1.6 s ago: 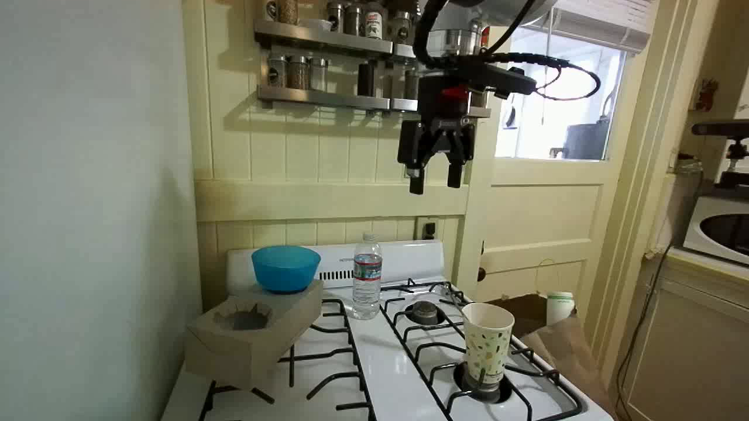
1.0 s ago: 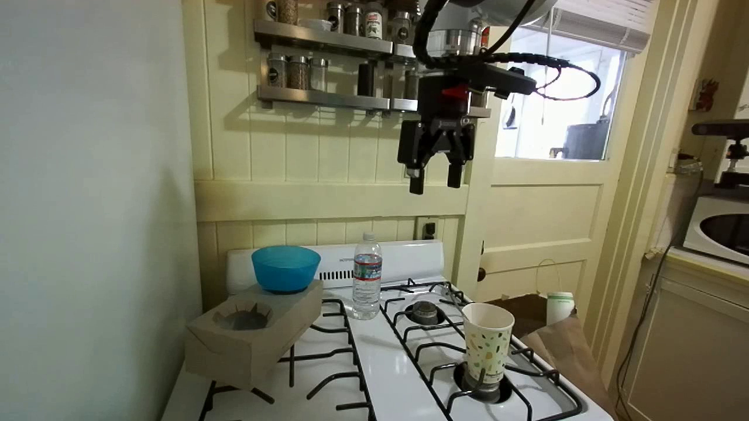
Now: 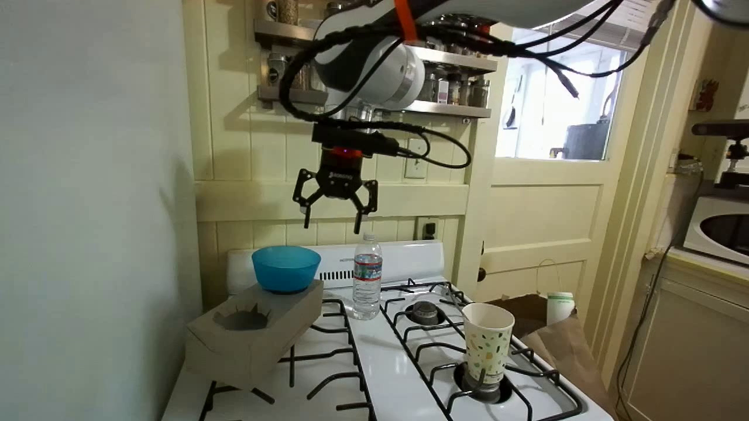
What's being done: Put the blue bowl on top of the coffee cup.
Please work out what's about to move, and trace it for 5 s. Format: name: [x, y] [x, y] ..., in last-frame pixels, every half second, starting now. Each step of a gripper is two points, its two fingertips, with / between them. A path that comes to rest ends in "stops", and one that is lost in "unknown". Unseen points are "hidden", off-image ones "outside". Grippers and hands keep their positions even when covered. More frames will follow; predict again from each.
blue plastic bowl: [286, 268] [281, 259] [276, 251] [273, 232] [281, 191] [302, 203] [317, 220] [336, 229] [411, 296] [414, 283] [445, 261]
gripper: [355, 232]/[309, 228] [332, 259]/[296, 254] [316, 268]/[308, 267] [309, 232]/[307, 232] [319, 202]/[317, 201] [333, 232]/[332, 230] [349, 241]/[347, 240] [366, 255]/[364, 254] [441, 330]/[439, 328] [442, 317]/[440, 315] [472, 291]/[471, 289]

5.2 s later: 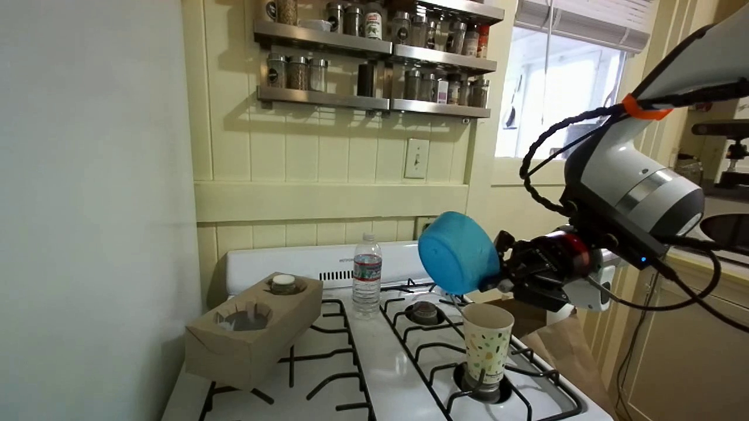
blue plastic bowl: [458, 253] [472, 269] [482, 280] [497, 294] [510, 301] [525, 299] [522, 279] [495, 274] [499, 299] [504, 302] [496, 310]
gripper: [482, 288]/[480, 286] [496, 303]/[494, 301] [506, 315]/[504, 313] [516, 329]/[515, 327] [534, 348]/[532, 345] [541, 340]/[540, 338] [535, 318]/[535, 316] [510, 302]/[508, 300] [523, 327]/[521, 325] [528, 323]/[526, 321] [539, 318]/[513, 299]

